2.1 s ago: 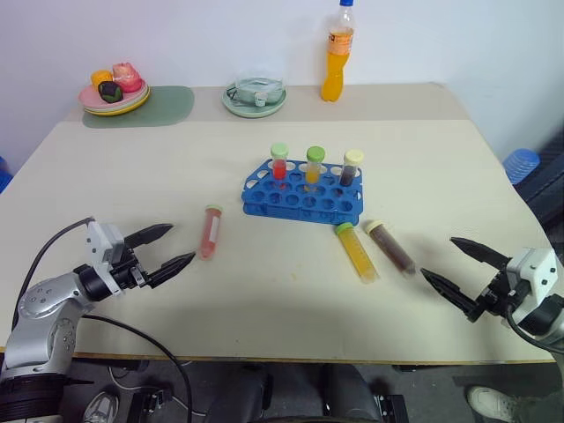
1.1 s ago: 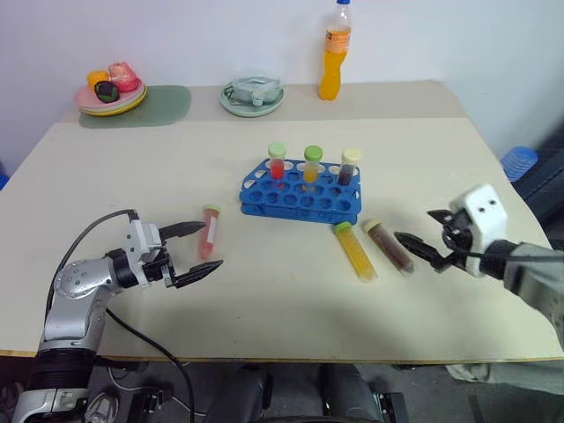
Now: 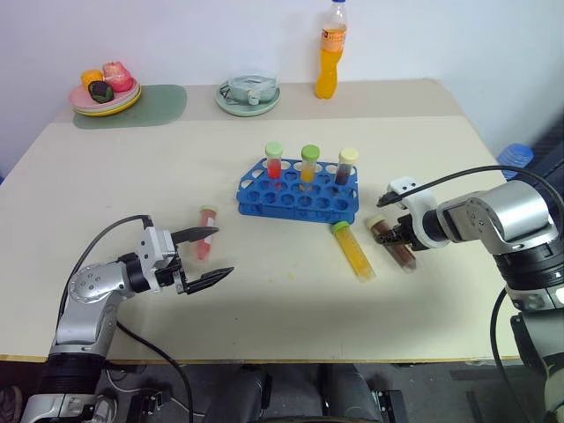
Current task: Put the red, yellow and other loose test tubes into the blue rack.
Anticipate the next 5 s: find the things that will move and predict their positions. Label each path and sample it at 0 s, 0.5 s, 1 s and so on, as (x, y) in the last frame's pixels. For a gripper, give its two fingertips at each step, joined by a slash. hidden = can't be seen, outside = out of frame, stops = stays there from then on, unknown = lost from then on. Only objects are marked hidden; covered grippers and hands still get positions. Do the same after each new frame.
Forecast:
brown test tube with cream cap: (391, 244) (403, 262) (329, 192) (345, 170) (340, 187) (336, 193) (342, 195) (345, 195) stops
left gripper: (219, 229)/(234, 268) (222, 228)/(237, 267) (226, 223)/(241, 261) (227, 213)/(246, 249) (227, 211)/(247, 247) (229, 211)/(248, 246) (231, 210)/(251, 246) (237, 212)/(254, 249) (240, 221)/(253, 260) (243, 223)/(255, 263) (243, 226)/(255, 265)
right gripper: (394, 229)/(375, 240) (399, 249)/(384, 262) (335, 179)/(315, 194) (357, 158)/(335, 167) (350, 174)/(329, 180) (352, 169)/(325, 185) (367, 182)/(336, 199) (381, 220)/(354, 239) (366, 226)/(340, 236) (356, 235)/(332, 245) (352, 239)/(337, 250)

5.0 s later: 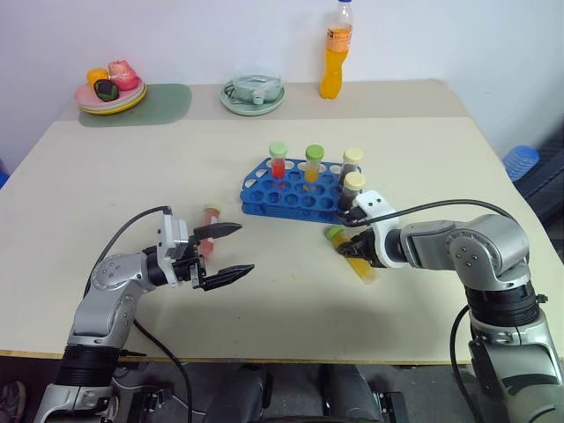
yellow test tube with green cap: (352, 255) (337, 232) (313, 198) (299, 175) (296, 176) (298, 176) (300, 184) (300, 192) (303, 192) (305, 192) (307, 192)
left gripper: (243, 226)/(255, 265) (235, 216)/(250, 252) (223, 201)/(243, 232) (216, 192)/(239, 220) (215, 191)/(239, 218) (213, 193)/(238, 219) (214, 190)/(239, 217) (215, 187)/(241, 215) (219, 193)/(230, 214) (224, 201)/(216, 214) (228, 209)/(202, 216)
right gripper: (352, 239)/(337, 250) (338, 218)/(322, 229) (317, 185)/(300, 195) (305, 163)/(287, 172) (302, 163)/(284, 171) (304, 165)/(286, 171) (312, 171)/(288, 188) (320, 179)/(289, 208) (334, 185)/(303, 216) (347, 187)/(319, 224) (356, 196)/(333, 239)

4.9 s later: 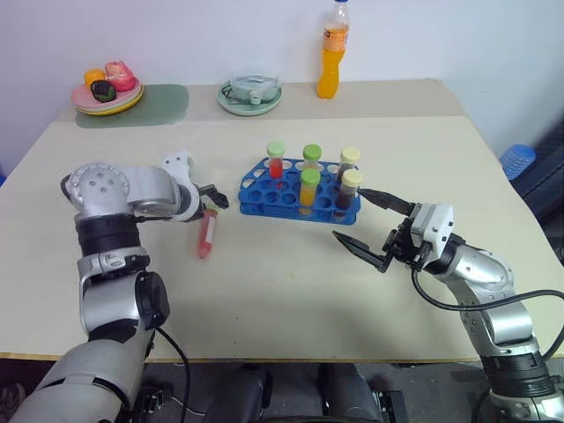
red test tube with pale green cap: (207, 233) (206, 233) (207, 233) (231, 213) (269, 182) (253, 204) (234, 239) (228, 249) stops
left gripper: (227, 207)/(204, 214) (231, 215)/(194, 224) (218, 219)/(202, 222) (216, 194)/(214, 200) (238, 150)/(253, 158) (256, 171)/(270, 181) (243, 230)/(254, 238) (234, 233)/(244, 243) (230, 211)/(237, 226) (222, 206)/(221, 223) (228, 219)/(220, 234)
right gripper: (357, 189)/(332, 231) (352, 222)/(338, 270) (349, 228)/(341, 278) (349, 226)/(340, 272) (356, 227)/(344, 270) (367, 230)/(350, 271) (370, 231)/(351, 271) (370, 230)/(350, 271) (370, 223)/(349, 264) (364, 219)/(343, 260) (366, 234)/(345, 273)

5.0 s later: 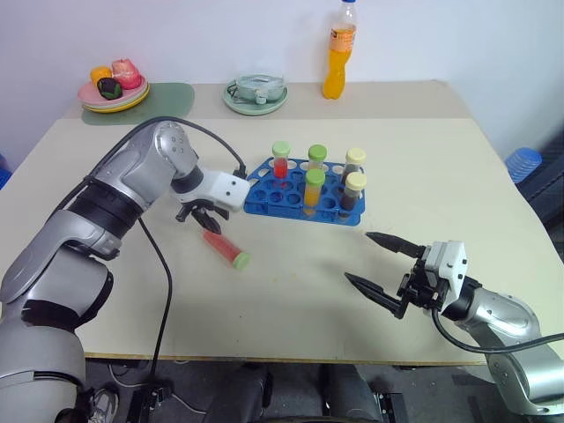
red test tube with pale green cap: (226, 249) (226, 249) (224, 250) (222, 251) (242, 225) (261, 200) (278, 163) (261, 162) (275, 173) (280, 180) (280, 185)
left gripper: (228, 219)/(220, 234) (232, 232)/(221, 245) (231, 239)/(220, 253) (229, 245)/(217, 258) (245, 217)/(240, 233) (262, 189)/(264, 207) (279, 151)/(291, 168) (256, 154)/(273, 161) (268, 166)/(285, 173) (274, 173)/(291, 180) (273, 174)/(293, 186)
right gripper: (366, 234)/(345, 273) (363, 236)/(343, 278) (364, 236)/(343, 277) (365, 234)/(343, 275) (365, 232)/(343, 273) (364, 230)/(343, 271) (363, 229)/(343, 271) (369, 233)/(348, 273) (375, 235)/(354, 274) (378, 236)/(356, 275) (381, 237)/(358, 273)

